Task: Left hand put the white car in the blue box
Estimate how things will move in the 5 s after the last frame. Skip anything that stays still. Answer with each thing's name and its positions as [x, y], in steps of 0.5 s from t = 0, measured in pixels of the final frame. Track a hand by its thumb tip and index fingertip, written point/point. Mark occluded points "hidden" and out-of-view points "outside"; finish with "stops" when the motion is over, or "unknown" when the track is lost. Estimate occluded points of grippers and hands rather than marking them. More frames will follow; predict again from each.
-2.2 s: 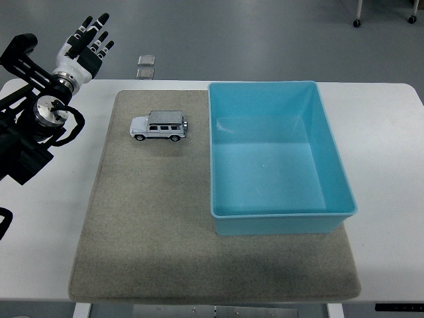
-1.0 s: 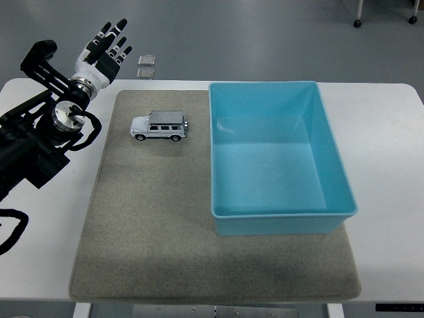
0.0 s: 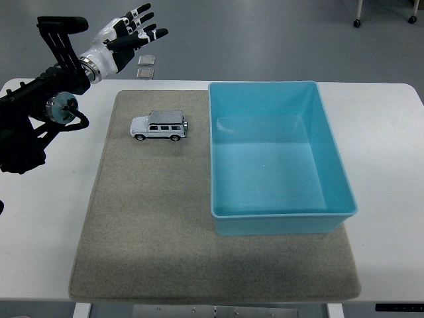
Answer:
white toy car: [159, 126] [159, 126] [159, 126] [159, 126] [159, 126] [160, 126] [161, 127] [164, 126] [171, 110] [181, 80] [209, 74]
black and white robot hand: [166, 31]/[150, 5] [173, 76]/[172, 28] [170, 110]/[186, 59] [160, 135]/[189, 91] [158, 137]/[186, 97] [161, 137]/[184, 106] [166, 135]/[183, 114] [170, 133]/[186, 113] [177, 116]/[194, 96] [187, 87]/[205, 64] [213, 83]/[234, 58]

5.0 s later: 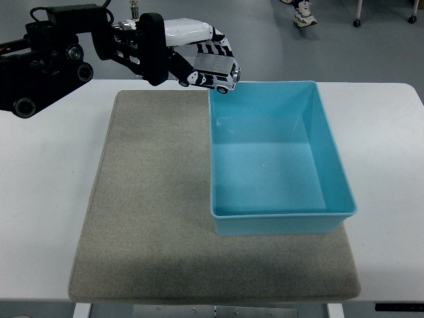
white toy car: [207, 73] [238, 102] [246, 133] [246, 153] [249, 154] [256, 165] stops
black and white robot hand: [211, 82]/[232, 57] [239, 110]/[264, 89] [247, 139]/[272, 122] [248, 159]/[271, 144] [248, 157]/[273, 140] [248, 148]/[282, 121] [247, 109]/[276, 64] [224, 58]/[227, 8] [181, 14]/[162, 0] [160, 8]/[138, 0] [156, 14]/[135, 1]

